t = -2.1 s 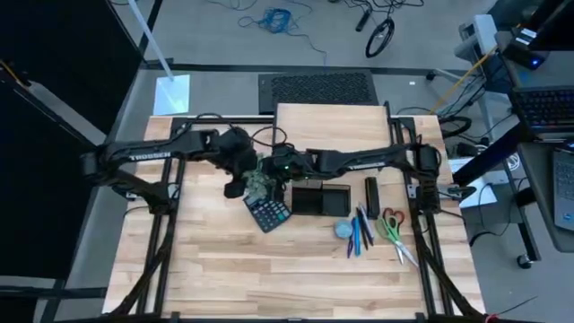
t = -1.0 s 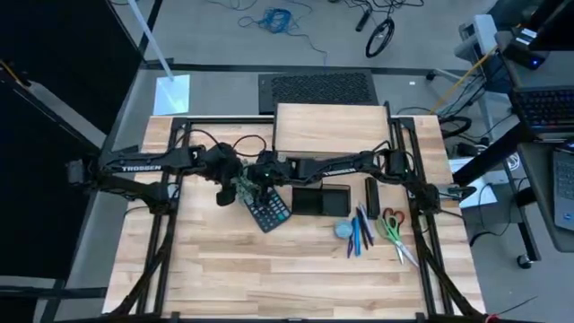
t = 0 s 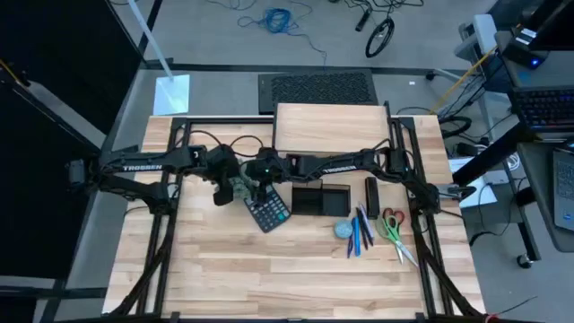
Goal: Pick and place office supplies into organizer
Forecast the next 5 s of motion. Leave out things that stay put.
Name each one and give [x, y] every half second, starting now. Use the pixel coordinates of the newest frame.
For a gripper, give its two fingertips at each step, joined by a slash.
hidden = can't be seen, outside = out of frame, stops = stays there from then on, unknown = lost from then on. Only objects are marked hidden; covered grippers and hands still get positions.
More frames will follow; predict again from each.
left gripper: [237, 189]/[239, 172] [237, 189]/[239, 172] [237, 189]/[239, 172] [237, 189]/[239, 172] [236, 190]/[239, 170] [232, 189]/[236, 168] [226, 186]/[231, 164] [223, 182]/[229, 160] [221, 179]/[227, 156] [222, 176]/[228, 156] [224, 169]/[229, 159]
right gripper: [243, 188]/[240, 171] [243, 188]/[240, 171] [243, 188]/[240, 171] [243, 188]/[240, 170] [243, 189]/[240, 169] [243, 189]/[241, 169] [247, 189]/[244, 168] [253, 187]/[251, 166] [260, 198]/[257, 177] [263, 215]/[263, 195] [260, 214]/[271, 195]

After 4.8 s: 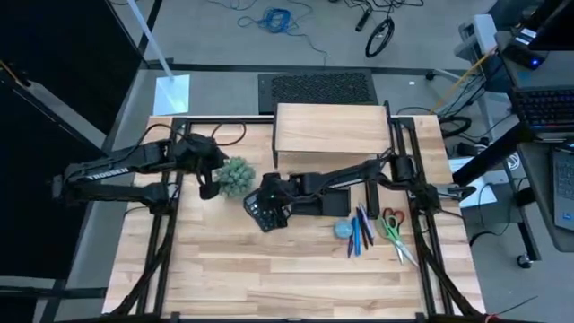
left gripper: [222, 173]/[229, 157] [226, 165]/[229, 160] [227, 162]/[229, 160] [227, 162]/[229, 160] [227, 162]/[229, 160] [227, 162]/[229, 160] [227, 162]/[229, 160] [227, 162]/[229, 159] [229, 159]/[230, 157] stops
right gripper: [261, 215]/[268, 195] [258, 210]/[274, 195] [257, 207]/[278, 198] [257, 207]/[278, 201] [257, 208]/[278, 204] [258, 203]/[280, 201] [260, 199]/[282, 196] [285, 181]/[290, 172] [303, 170]/[301, 153] [312, 166]/[314, 151] [335, 163]/[335, 158]

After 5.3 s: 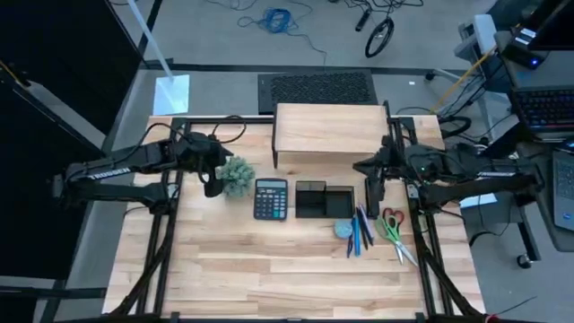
left gripper: [233, 155]/[233, 153] [234, 159]/[234, 156] [234, 163]/[234, 160] [234, 167]/[234, 164] [231, 171]/[231, 169] [235, 181]/[235, 178] [234, 184]/[234, 181] [230, 184]/[230, 181] stops
right gripper: [352, 168]/[352, 164] [354, 175]/[354, 171] [355, 181]/[355, 178] [356, 187]/[356, 184] stops

